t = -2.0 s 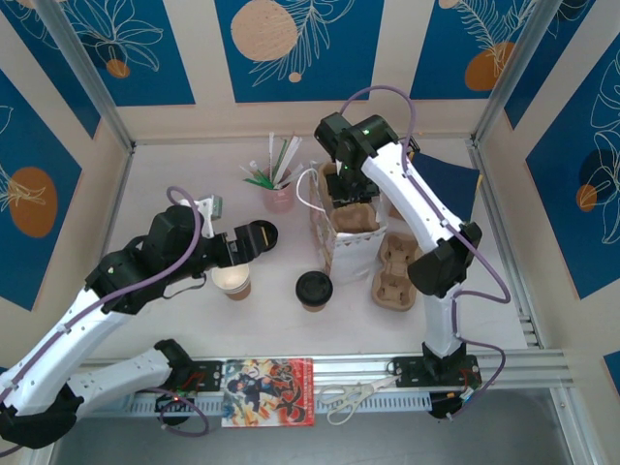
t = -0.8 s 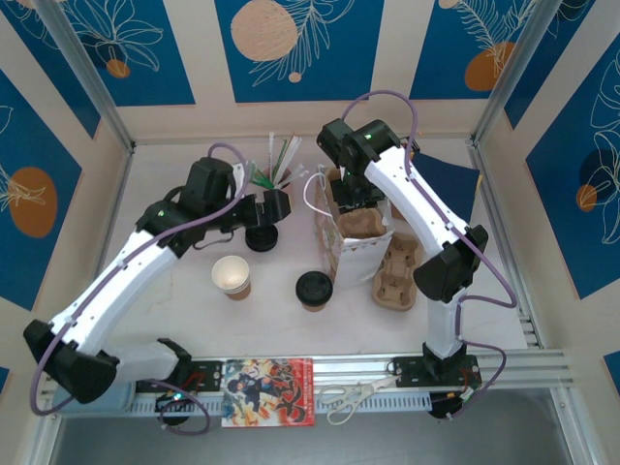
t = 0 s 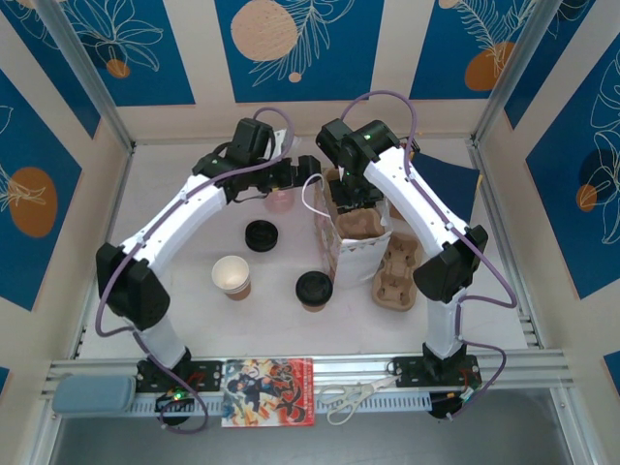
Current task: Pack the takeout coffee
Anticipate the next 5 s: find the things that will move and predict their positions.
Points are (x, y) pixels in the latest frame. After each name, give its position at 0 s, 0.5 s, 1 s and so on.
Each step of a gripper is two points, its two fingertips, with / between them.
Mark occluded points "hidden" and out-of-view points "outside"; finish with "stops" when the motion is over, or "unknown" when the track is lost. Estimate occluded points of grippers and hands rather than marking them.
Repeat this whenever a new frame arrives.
brown pulp cup carrier: (353, 206) (352, 207) (351, 208) (350, 210) (349, 211) (349, 213) (349, 217) (351, 222) (351, 227) stops
robot's right gripper: (349, 210)/(361, 208) (348, 210)/(359, 207) (348, 215)/(360, 212) (348, 215)/(360, 213) (346, 217)/(357, 215) (343, 219)/(355, 218) (344, 224)/(355, 222) (345, 231)/(357, 230) stops

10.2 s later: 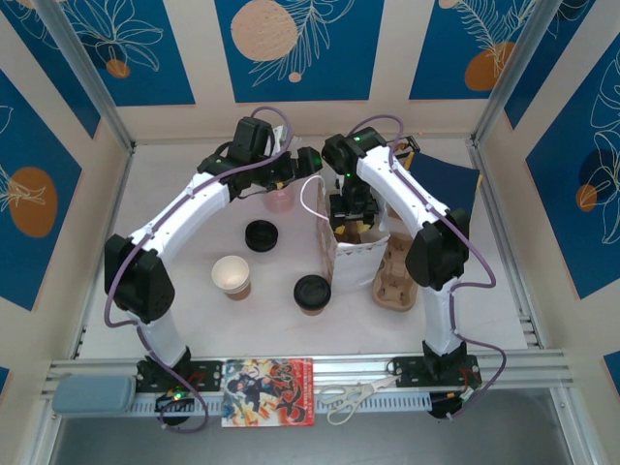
robot's left gripper: (294, 178)/(321, 167) (294, 176)/(321, 166) (299, 179)/(326, 169) (299, 180)/(326, 170) (296, 171)/(324, 162) (286, 160)/(317, 155) (271, 155)/(304, 150) (262, 169)/(295, 165) (257, 182)/(289, 177) (257, 184)/(290, 179) (282, 197)/(311, 195)
robot's right gripper: (343, 233)/(360, 231) (344, 229)/(361, 227) (342, 218)/(359, 216) (343, 203)/(360, 201) (347, 197)/(364, 195) (352, 198)/(370, 196) (356, 198)/(375, 196) (356, 199)/(374, 198) (359, 199)/(377, 198) (363, 197)/(382, 196) (386, 207)/(405, 208)

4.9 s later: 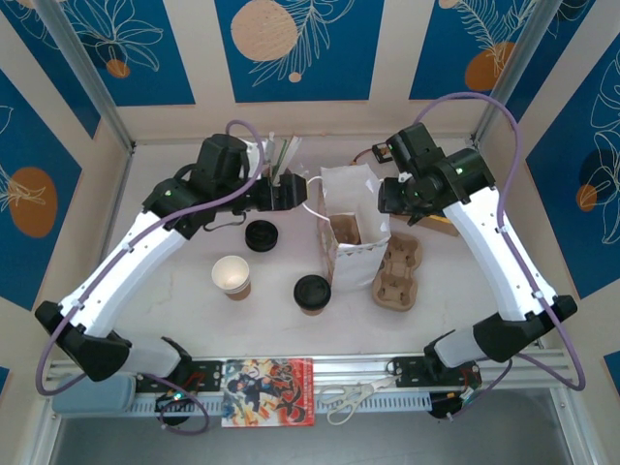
brown pulp cup carrier: (349, 239) (349, 239) (347, 228) (343, 218) (339, 218) (345, 220) stops
white paper bag: (354, 230) (354, 230) (350, 215) (347, 201) (344, 201) (349, 204) stops
robot's left gripper: (275, 193)/(305, 191) (287, 200)/(315, 200) (285, 199)/(314, 198) (284, 199)/(313, 199) (283, 198)/(312, 198) (282, 198)/(313, 198) (280, 198)/(313, 198) (268, 200)/(302, 201) (242, 232)/(277, 234) (211, 268)/(247, 268) (202, 278)/(238, 277)
robot's right gripper: (389, 203)/(408, 203) (381, 209)/(389, 209) (383, 194)/(384, 194) (367, 181)/(368, 181) (372, 181)/(377, 182) (366, 181)/(382, 183) (369, 180)/(393, 182) (369, 187)/(397, 190) (347, 223)/(376, 224) (306, 266)/(337, 262) (303, 287)/(334, 288)

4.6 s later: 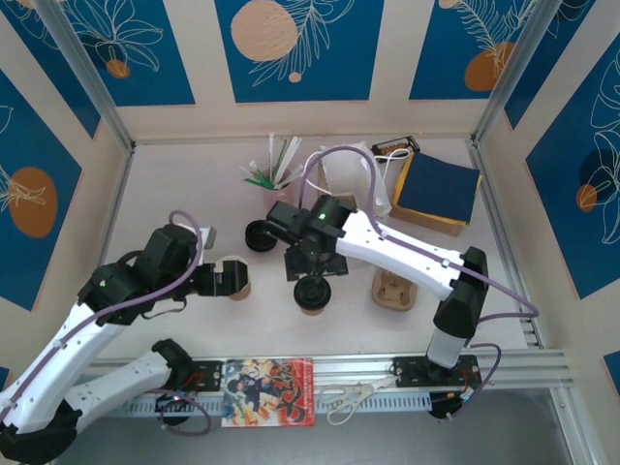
robot's left gripper: (207, 272)/(243, 272) (203, 278)/(238, 277) (211, 280)/(245, 285) (217, 283)/(249, 293) (218, 274)/(251, 284) stops
robot's right gripper: (302, 272)/(333, 268) (301, 287)/(334, 292) (305, 287)/(333, 303) (303, 284)/(329, 302) (299, 281)/(325, 299) (298, 281)/(324, 300) (301, 281)/(326, 299) stops

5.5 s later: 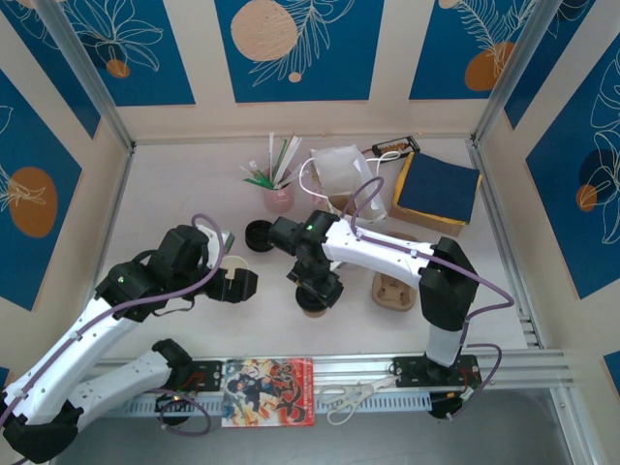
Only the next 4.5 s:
white paper bag: (347, 206) (331, 200) (333, 199) (343, 197) (352, 197) stops
coffee cup with black lid: (314, 297) (304, 298) (306, 298) (308, 297) (297, 299) (289, 300) stops
robot's right gripper: (306, 284)/(328, 299) (295, 288)/(320, 296) (296, 290)/(322, 296) (299, 288)/(326, 294) (283, 290)/(310, 291) (278, 294)/(305, 292) stops

